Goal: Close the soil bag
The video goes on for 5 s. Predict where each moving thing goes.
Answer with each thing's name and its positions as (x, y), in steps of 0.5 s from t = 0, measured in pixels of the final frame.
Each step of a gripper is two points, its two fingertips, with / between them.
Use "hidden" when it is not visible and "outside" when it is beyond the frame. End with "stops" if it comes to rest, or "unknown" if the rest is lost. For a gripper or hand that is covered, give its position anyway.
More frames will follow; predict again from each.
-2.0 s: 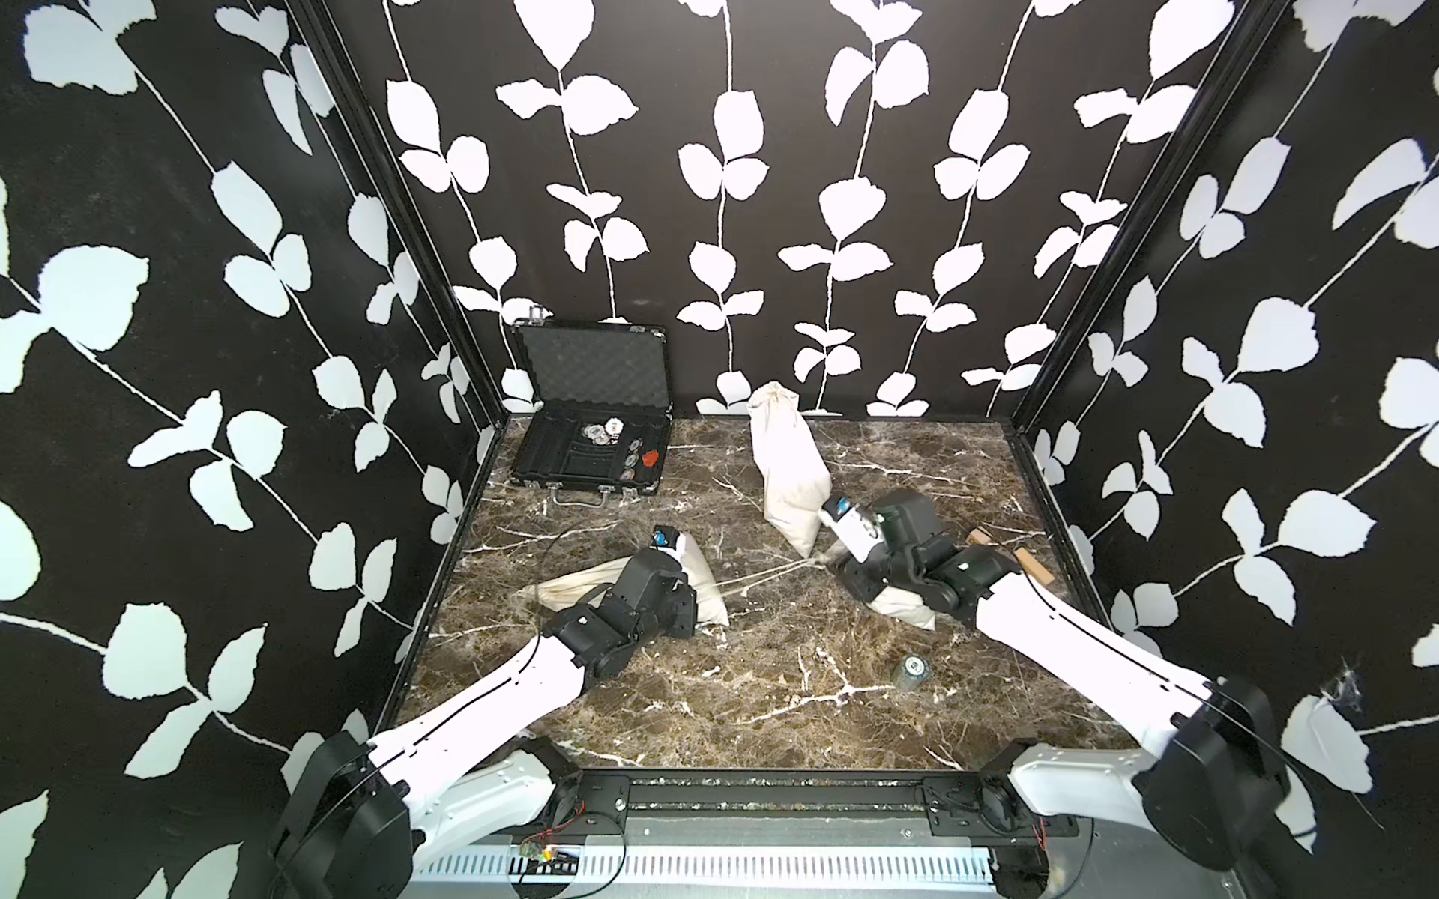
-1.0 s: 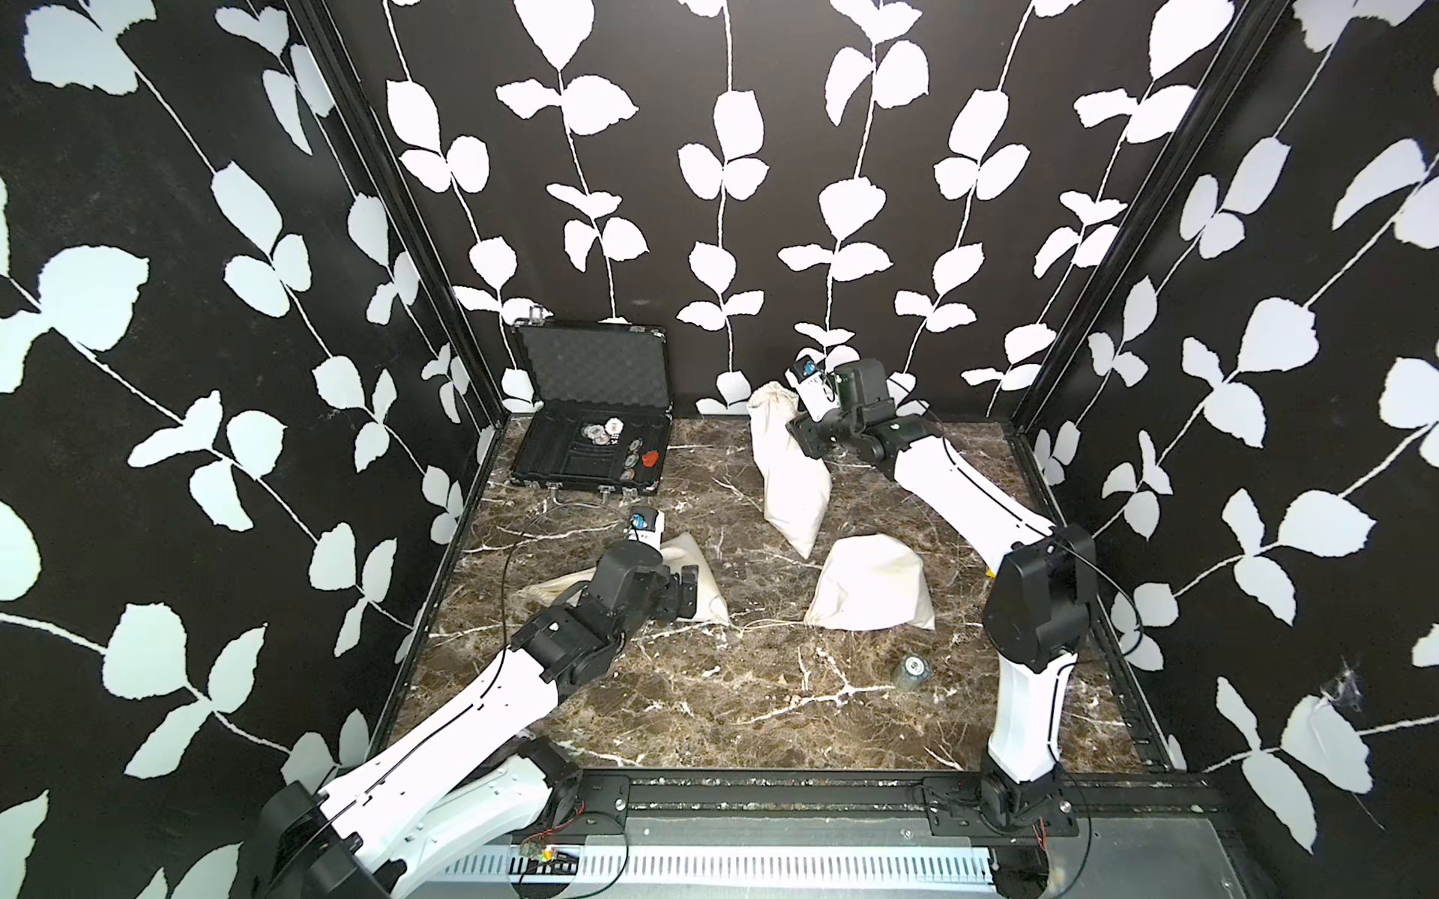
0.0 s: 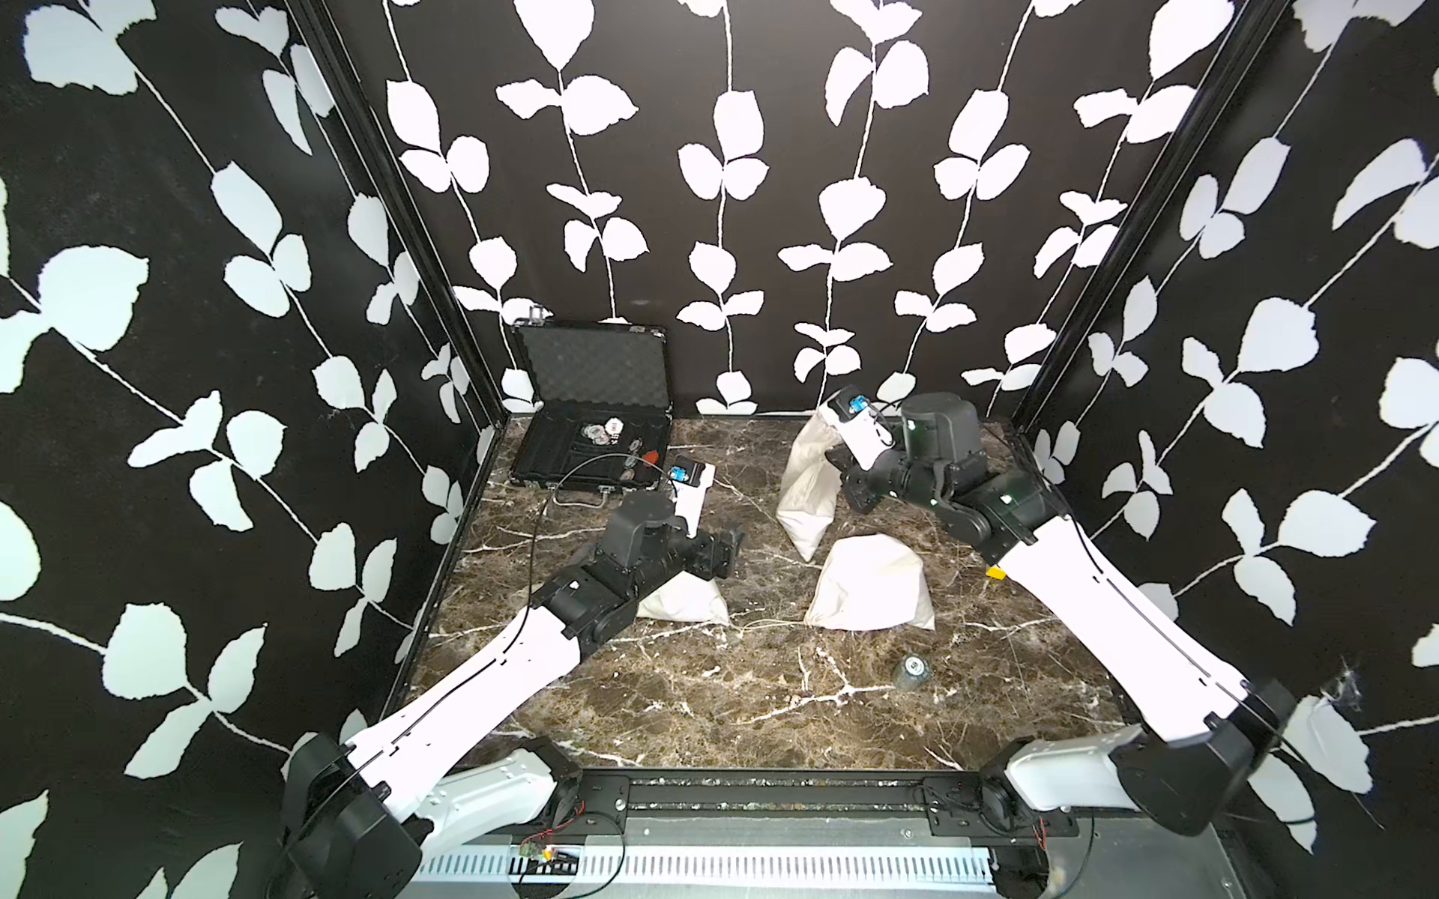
cream drawstring soil bag: (812, 481) (812, 499) (821, 505) (827, 506) (814, 514) (788, 528) (766, 540) (764, 542) (762, 543) (766, 536) (777, 516)
robot's left gripper: (701, 510)/(747, 527) (790, 495)/(818, 522) (820, 478)/(836, 496) (834, 485)/(837, 488) (799, 513)/(808, 518) (734, 515)/(773, 535) (771, 448)/(811, 485) (792, 447)/(793, 447) (779, 440)/(780, 440) (771, 439)/(771, 439) (723, 431)/(723, 431)
robot's right gripper: (822, 449)/(823, 449) (819, 483)/(819, 483) (824, 489)/(824, 489) (832, 492)/(832, 492) (898, 473)/(898, 473) (835, 455)/(835, 455) (796, 442)/(796, 441) (797, 449)/(797, 449) (759, 514)/(784, 481) (740, 469)/(742, 467) (737, 467)/(745, 459)

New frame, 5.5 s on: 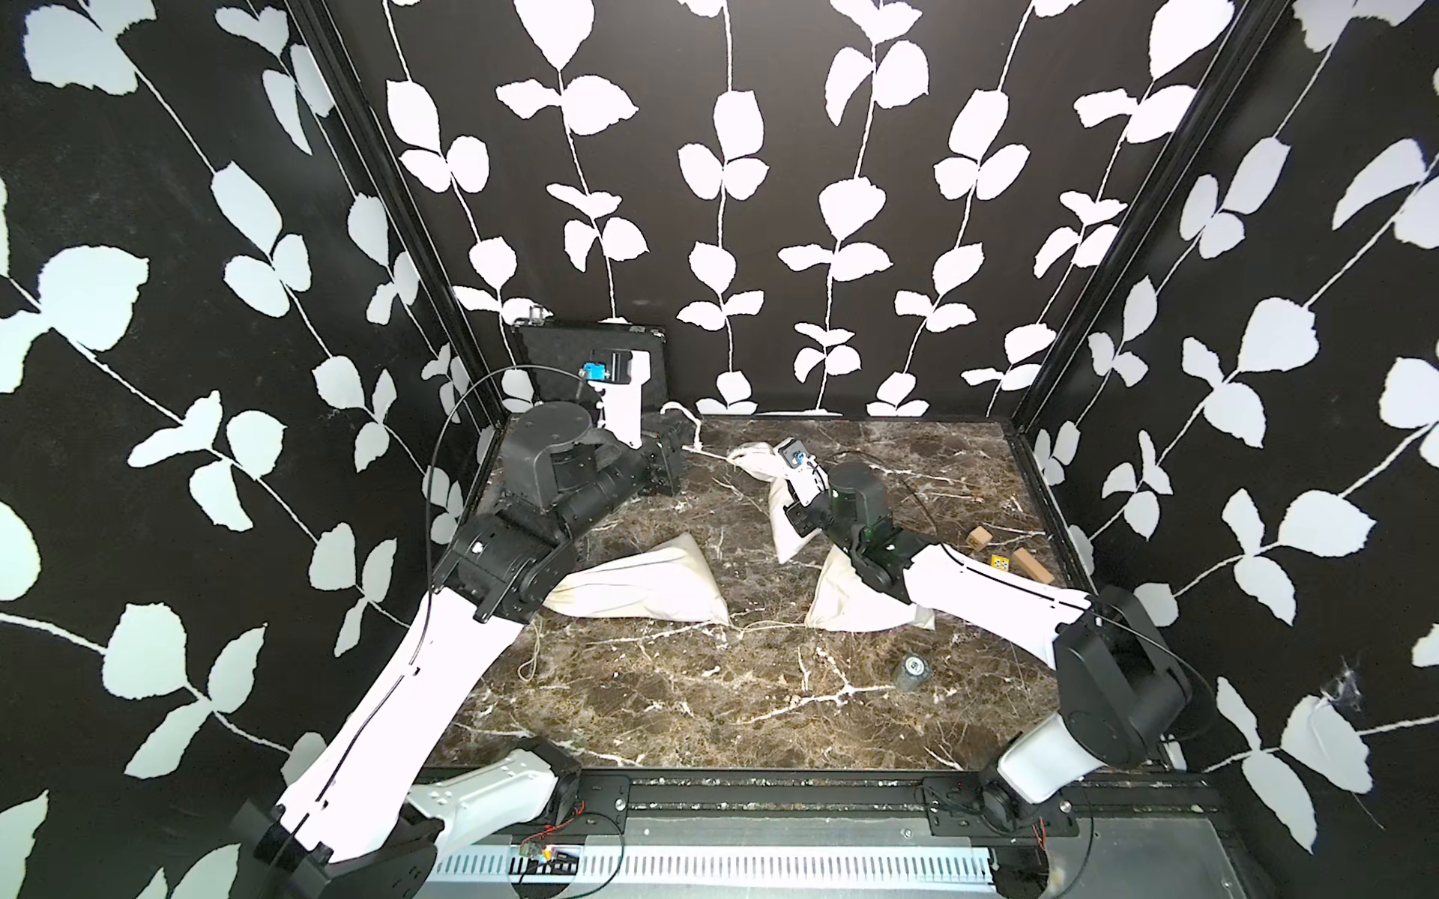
cream drawstring soil bag: (787, 497) (774, 539) (765, 574) (766, 576) (767, 576) (758, 564) (735, 540) (715, 535) (716, 537) (721, 535) (731, 535)
robot's left gripper: (687, 413)/(687, 413) (685, 461)/(686, 461) (691, 457)/(691, 457) (684, 467)/(685, 467) (677, 475)/(678, 475) (648, 466)/(649, 466) (609, 464)/(609, 464) (614, 465)/(615, 465) (616, 467)/(616, 467) (617, 472)/(617, 472) (630, 504)/(631, 504)
robot's right gripper: (784, 473)/(788, 470) (746, 552)/(766, 530) (685, 528)/(716, 490) (698, 491)/(700, 488) (715, 498)/(719, 494) (730, 492)/(738, 485) (787, 520)/(803, 511) (733, 544)/(762, 517) (631, 531)/(661, 494) (652, 494)/(653, 493) (693, 528)/(698, 524)

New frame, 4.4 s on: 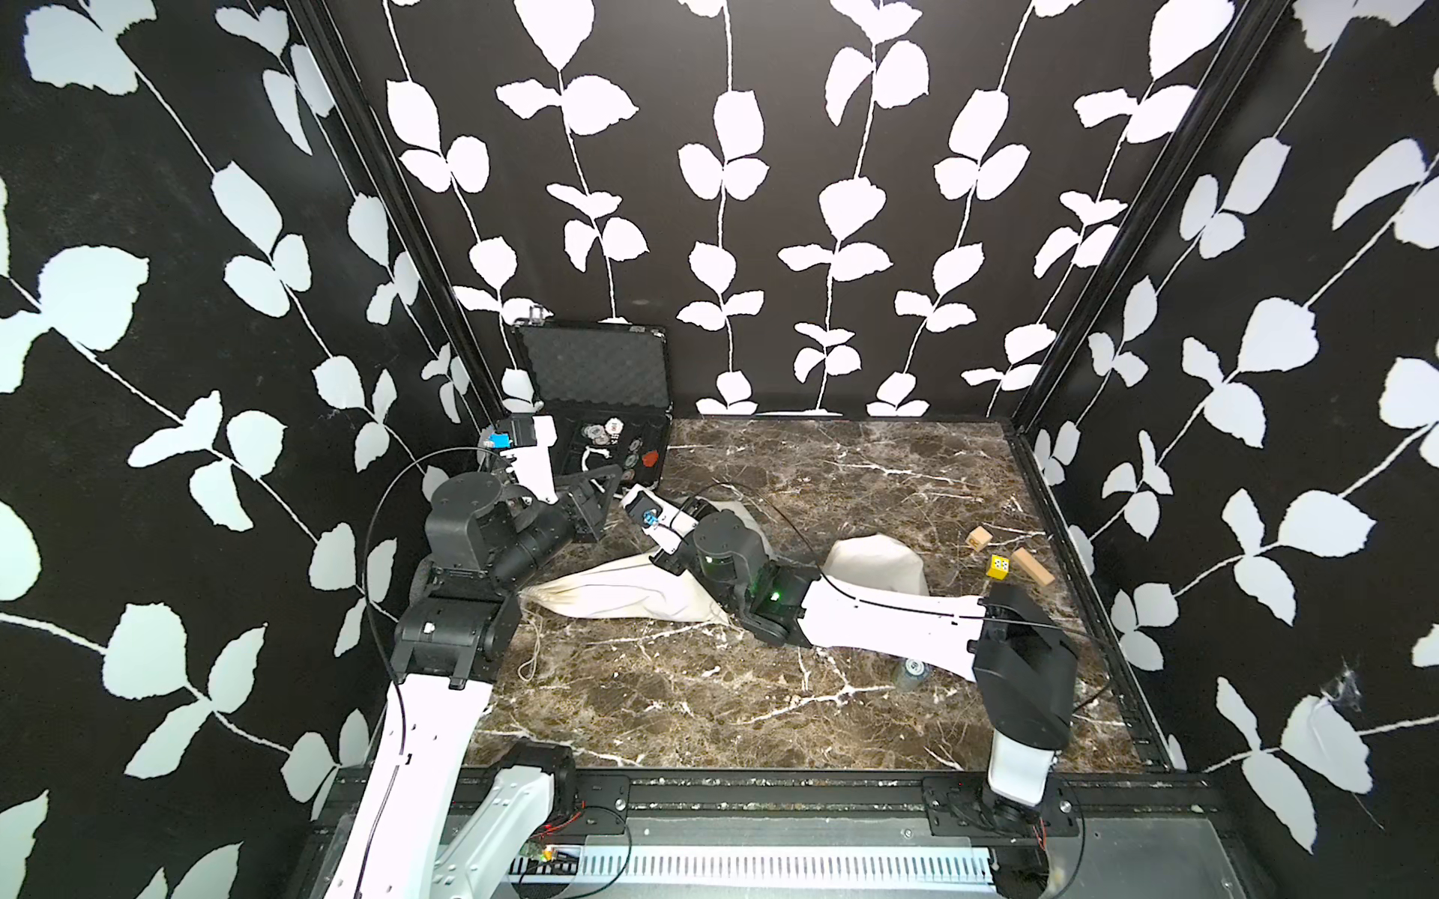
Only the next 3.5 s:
robot's left gripper: (618, 470)/(618, 470) (630, 503)/(631, 503) (631, 499)/(632, 499) (618, 503)/(618, 502) (537, 544)/(586, 524) (542, 574)/(599, 575) (567, 534)/(621, 542) (558, 525)/(611, 529)
robot's right gripper: (644, 498)/(648, 494) (687, 527)/(693, 523) (710, 515)/(714, 512) (780, 512)/(799, 501) (917, 529)/(970, 525) (938, 550)/(996, 555) (929, 532)/(985, 534) (928, 533)/(981, 534)

